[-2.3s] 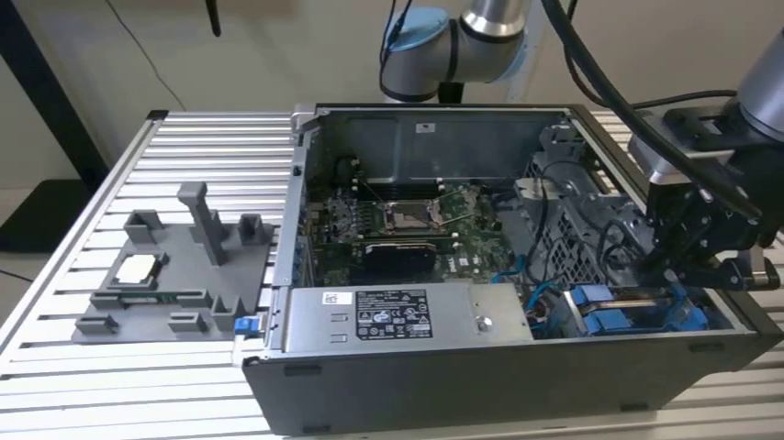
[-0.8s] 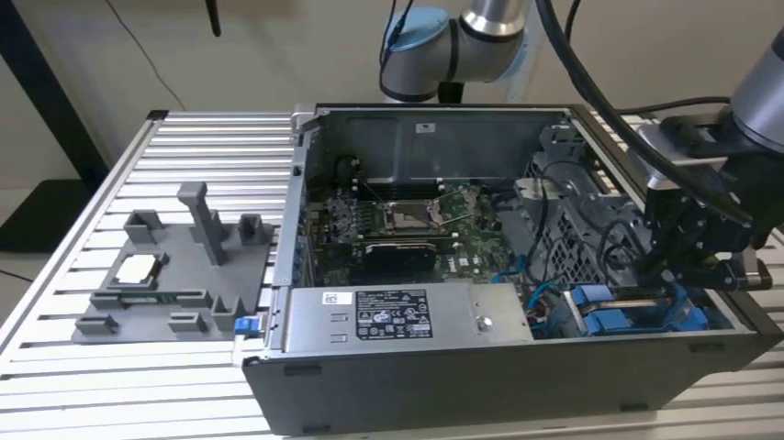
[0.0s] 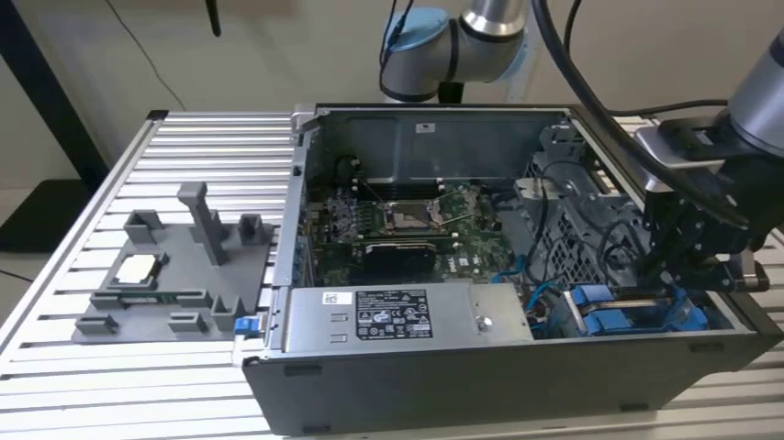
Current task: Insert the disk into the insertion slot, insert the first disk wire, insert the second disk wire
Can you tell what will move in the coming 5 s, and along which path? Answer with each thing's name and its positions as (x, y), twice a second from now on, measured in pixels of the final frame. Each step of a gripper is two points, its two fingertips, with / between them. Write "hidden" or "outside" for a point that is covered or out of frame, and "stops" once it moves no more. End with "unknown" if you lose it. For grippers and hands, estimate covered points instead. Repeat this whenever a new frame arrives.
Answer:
gripper: (649, 276)/(653, 284) (649, 277)/(653, 285) (648, 277)/(653, 286) (648, 278)/(653, 286) (646, 280)/(651, 289) (647, 274)/(655, 289) (651, 268)/(660, 283) (654, 264)/(662, 280) (656, 261)/(665, 277) stops

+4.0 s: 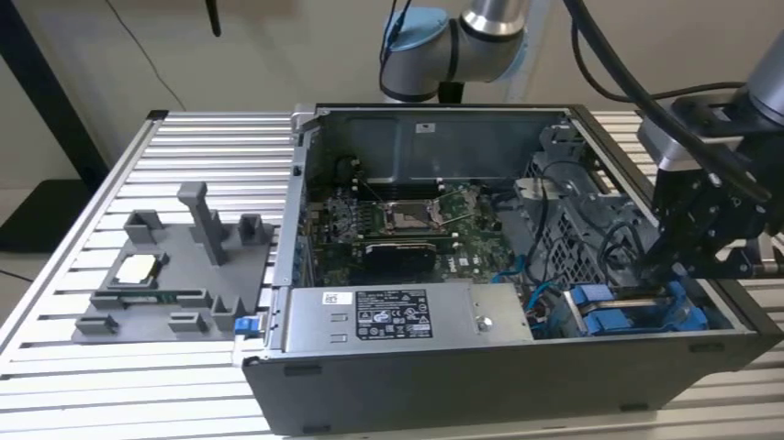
black disk cable: (619, 251) (620, 251) (622, 251) (624, 252) (626, 252) (627, 252) (628, 252) (632, 252) stops
gripper: (656, 261)/(665, 277) (657, 260)/(666, 275) (661, 259)/(670, 274) (666, 257)/(675, 272) (669, 252)/(678, 268) (670, 251)/(679, 266) (673, 249)/(682, 264) (679, 247)/(689, 263) (685, 247)/(695, 262) (693, 247)/(702, 262) (698, 250)/(708, 266)

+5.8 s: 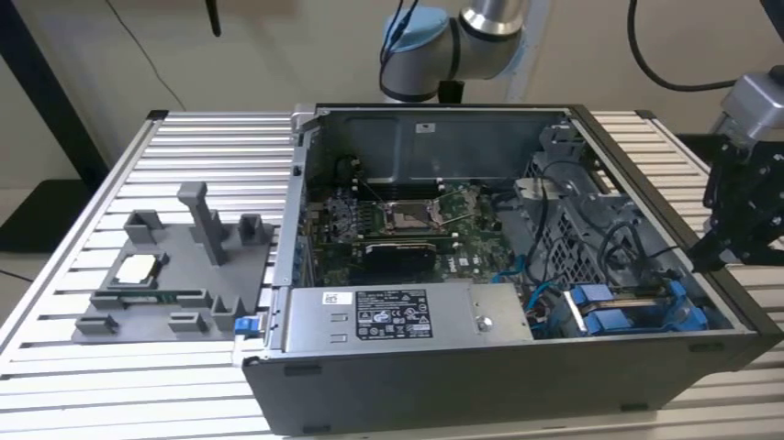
black disk cable: (639, 252) (639, 252) (639, 252) (639, 252) (638, 251) (637, 250) (633, 247) (627, 243) (621, 240) (612, 236) (602, 233)
gripper: (698, 254)/(707, 268) (700, 257)/(704, 264) (700, 257)/(704, 264) (700, 258)/(703, 263) (700, 257)/(704, 262) (699, 253)/(702, 258) (688, 247)/(691, 252) (674, 241)/(677, 246) (660, 237)/(663, 242) (647, 233)/(649, 238) (631, 230)/(634, 235)

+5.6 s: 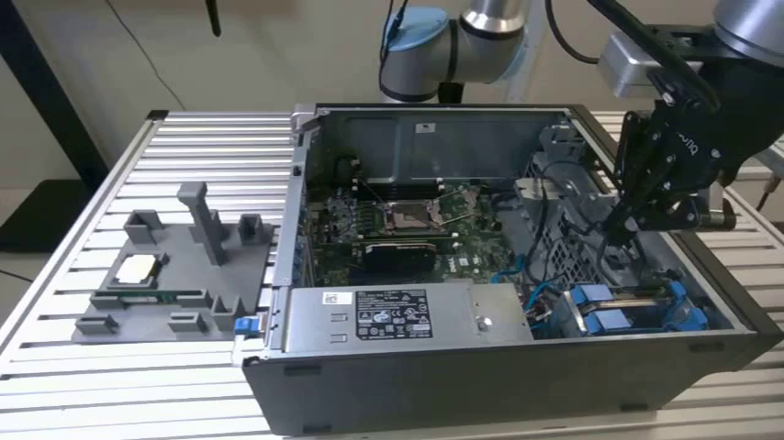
gripper: (615, 231)/(617, 236) (614, 235)/(616, 240) (614, 236)/(616, 241) (614, 236)/(616, 241) (613, 239)/(615, 243) (612, 243)/(614, 248) (612, 245)/(614, 249) (612, 245)/(614, 250) (612, 247)/(614, 252) (615, 255)/(617, 260) (620, 260)/(623, 265)

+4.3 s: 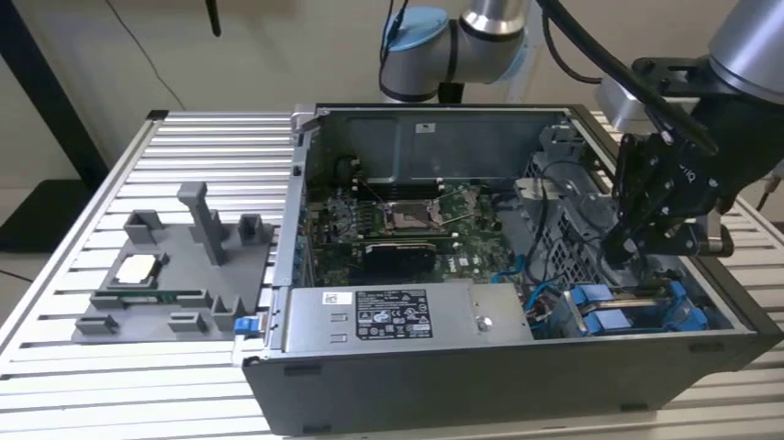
black disk cable: (590, 240) (594, 243) (596, 245) (600, 245) stops
gripper: (613, 251)/(616, 256) (618, 258)/(620, 263) (624, 261)/(626, 266) (628, 266)/(630, 272) (630, 271)/(632, 276) (629, 269)/(632, 274) (628, 266)/(631, 273) (623, 257)/(629, 269) (625, 259)/(630, 272) (629, 266)/(631, 271) (635, 266)/(637, 271)

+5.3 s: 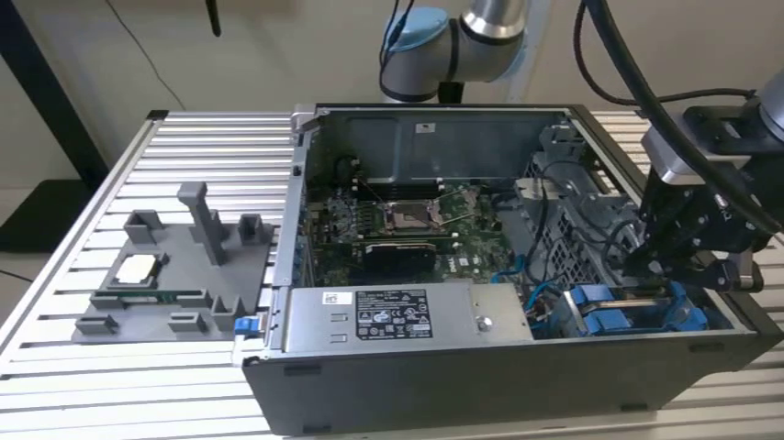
gripper: (637, 267)/(639, 271) (642, 277)/(645, 282) (640, 275)/(643, 280) (641, 268)/(644, 273) (640, 262)/(641, 264) (645, 254)/(649, 261) (656, 239)/(660, 248) (658, 234)/(666, 250) (655, 245)/(663, 261) (649, 247)/(657, 263) (648, 248)/(655, 264)

